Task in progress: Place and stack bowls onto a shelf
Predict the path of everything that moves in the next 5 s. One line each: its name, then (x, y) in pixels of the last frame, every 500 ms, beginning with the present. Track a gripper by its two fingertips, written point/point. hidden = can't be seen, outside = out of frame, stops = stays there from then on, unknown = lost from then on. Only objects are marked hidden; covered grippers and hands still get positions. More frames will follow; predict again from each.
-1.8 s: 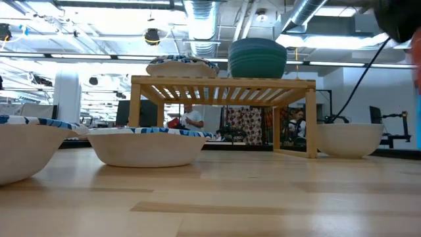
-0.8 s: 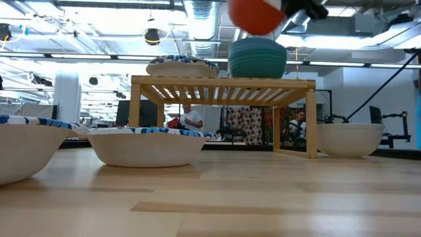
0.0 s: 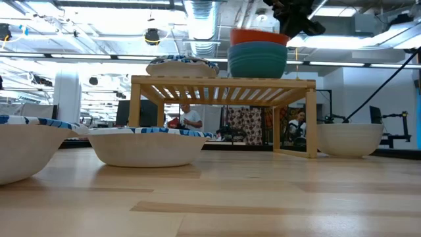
robot's left gripper: outside outside outside outside outside outside outside outside (91, 75)/(94, 68) (91, 126)/(100, 121) (98, 137)/(109, 131)
robot's right gripper: (279, 45)/(281, 47) (275, 39)/(285, 47) (295, 27)/(298, 31) (276, 36)/(276, 36) (275, 47)/(275, 47) (276, 50)/(276, 50) (287, 23)/(288, 24) (298, 13)/(300, 16) (304, 22)/(307, 27) (307, 26)/(310, 31) (309, 27)/(312, 32)

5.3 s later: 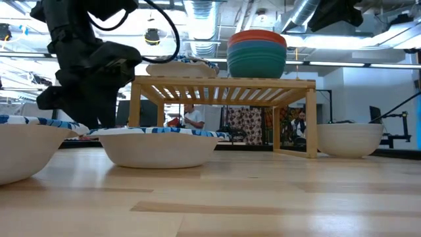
blue-patterned paper bowl: (159, 147) (151, 145) (152, 73) (153, 1) (182, 36) (183, 55) (183, 58) (182, 61) stops
blue-patterned paper bowl: (30, 147) (30, 147) (18, 137) (7, 127) stops
robot's left gripper: (99, 137)/(110, 131) (100, 146)/(111, 142) (120, 129)/(122, 128) (145, 0)/(145, 0) (164, 36)/(164, 36) (165, 55)/(165, 55) (162, 50)/(169, 46) (157, 35)/(164, 28) outside (149, 0)/outside outside
robot's right gripper: (309, 27)/(311, 32) (308, 27)/(311, 31) (307, 26)/(310, 30) (306, 25)/(309, 30) (303, 21)/(305, 26) (303, 22)/(305, 26) (303, 22)/(306, 26) (303, 22)/(306, 26) (303, 22)/(306, 27) (362, 91)/(362, 91) (361, 123)/(361, 123)

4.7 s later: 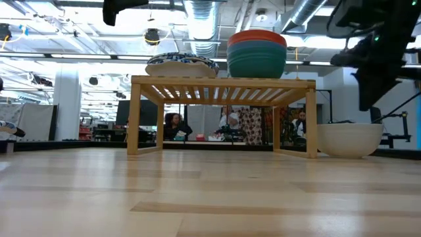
white bowl: (348, 140) (348, 140) (357, 140) (363, 136) (368, 132) (378, 136) (382, 136) (382, 137) (383, 136) (388, 3) (266, 2)
robot's right gripper: (366, 109)/(366, 109) (360, 126)/(360, 126) (377, 130)/(377, 130) (411, 125)/(411, 126) (378, 127)/(378, 127) (289, 81)/(289, 82) (367, 61)/(366, 62) outside outside outside (283, 1)/(284, 1)

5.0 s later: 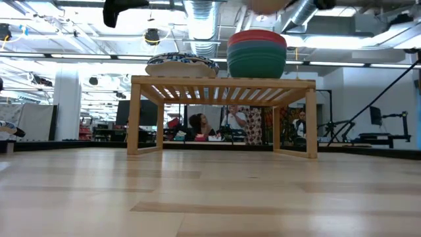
white bowl: (266, 2) (259, 32) (261, 32) (259, 45) stops
blue-patterned paper bowl: (7, 128) (7, 128) (7, 128) (7, 128) (7, 128) (7, 128) (7, 128) (7, 128) (11, 129) (18, 66) (55, 24)
robot's left gripper: (149, 1)/outside (150, 0)/outside (150, 1)/outside (150, 1)/outside (150, 1)/outside outside outside (7, 58)/outside outside outside outside
robot's right gripper: (283, 1)/(284, 1) (274, 35)/(278, 38) (277, 31)/(280, 35) (273, 30)/(284, 41) (305, 14)/(313, 28) outside/(300, 12) outside/(299, 13) outside/(300, 15) outside/(301, 16) outside/(303, 20) (299, 0)/(303, 21)

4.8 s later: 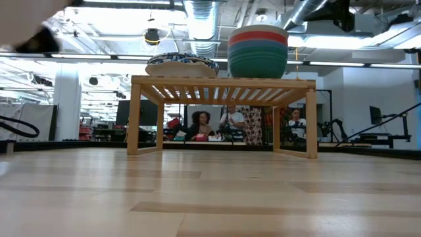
blue-patterned paper bowl: (23, 18) (103, 32) (183, 45) (183, 54) (183, 58) stops
robot's left gripper: outside (155, 10)/(155, 10) (169, 43)/(169, 43) (170, 51)/(170, 51) (164, 47)/(169, 42) outside outside outside outside (102, 9)/(102, 9) (102, 19)/(102, 19)
robot's right gripper: (300, 0)/(303, 21) (296, 4)/(300, 25) (289, 14)/(294, 33) (288, 15)/(294, 34) (288, 15)/(294, 34) (287, 11)/(292, 31) outside/(281, 5) stops

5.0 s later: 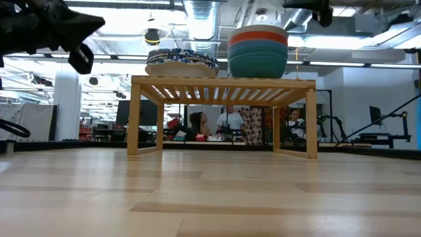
robot's left gripper: (102, 19)/(102, 19) (103, 65)/(103, 65) (103, 65)/(103, 65) (103, 65)/(103, 65) (103, 65)/(103, 65) (103, 61)/(103, 61) stops
robot's right gripper: outside/(281, 5) (318, 9)/(318, 9) (336, 28)/(336, 28) (339, 57)/(339, 57) (341, 57)/(337, 61) stops

